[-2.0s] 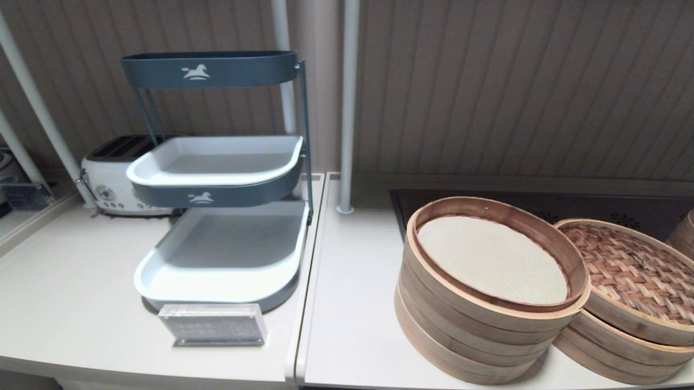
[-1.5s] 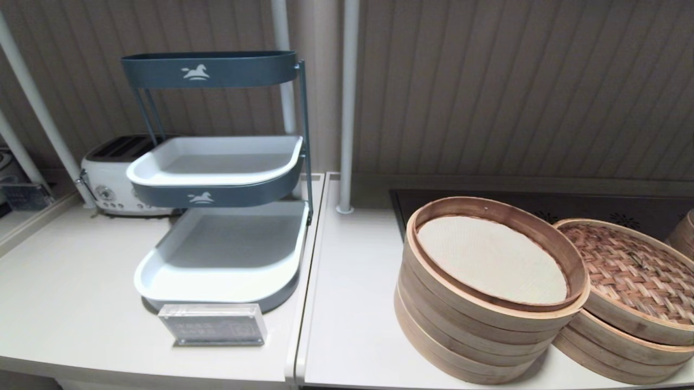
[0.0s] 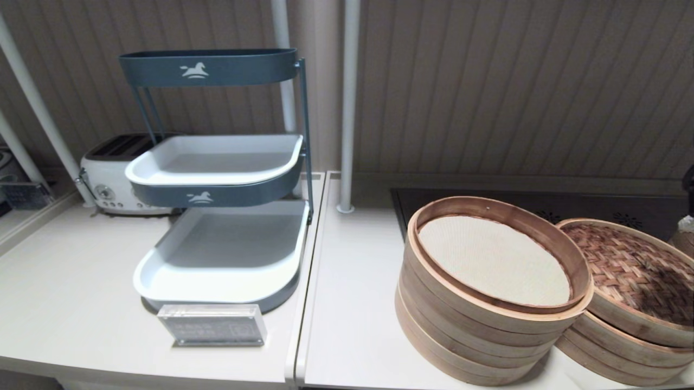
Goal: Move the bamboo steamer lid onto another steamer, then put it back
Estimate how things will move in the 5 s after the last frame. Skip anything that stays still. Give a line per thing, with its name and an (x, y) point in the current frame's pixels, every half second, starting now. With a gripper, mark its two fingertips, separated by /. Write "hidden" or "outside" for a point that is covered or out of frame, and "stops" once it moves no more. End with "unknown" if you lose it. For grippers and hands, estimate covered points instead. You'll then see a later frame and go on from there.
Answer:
woven bamboo steamer lid: (639, 282) (639, 282) (639, 282) (639, 282) (639, 282) (639, 282) (641, 278) (645, 272) (650, 262) (654, 246) (653, 229)
robot gripper: (679, 226)/(693, 238) (637, 247)/(676, 259) (630, 253)/(664, 263) (626, 256)/(660, 265) (632, 257)/(654, 265) (639, 260)/(648, 263) (642, 252)/(647, 255) (647, 243)/(652, 246) (655, 231)/(659, 234) (662, 215)/(667, 218) (662, 197)/(666, 200)

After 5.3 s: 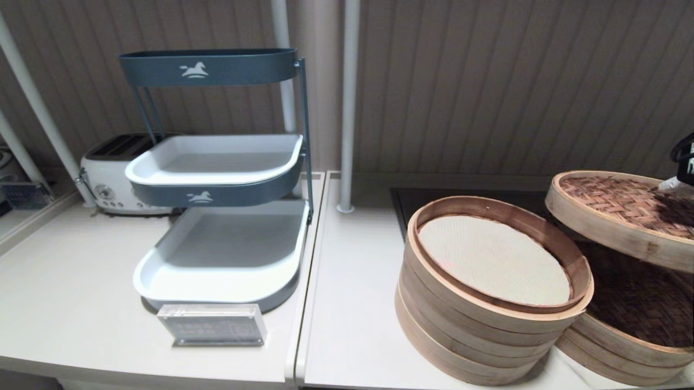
woven bamboo steamer lid: (651, 220) (625, 215) (592, 214) (568, 215) (547, 220) (526, 225) (511, 233) (510, 243) (510, 247) stops
robot gripper: (658, 186)/(663, 190) (627, 178)/(631, 181) (587, 175)/(591, 179) (559, 177)/(563, 180) (537, 182)/(542, 185) (516, 187)/(520, 190) (500, 196)/(505, 199) (502, 207)/(506, 211) (505, 212)/(509, 216) (503, 214)/(508, 217) (513, 211)/(517, 214)

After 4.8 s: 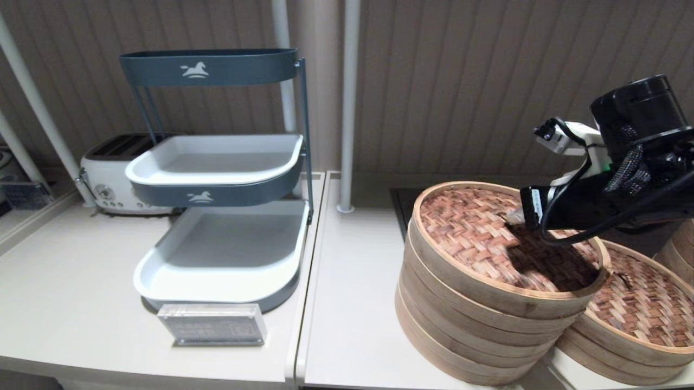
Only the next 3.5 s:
robot gripper: (505, 217)/(510, 220) (524, 202)/(529, 206) (544, 187)/(549, 192) (556, 177)/(562, 183) outside outside outside outside

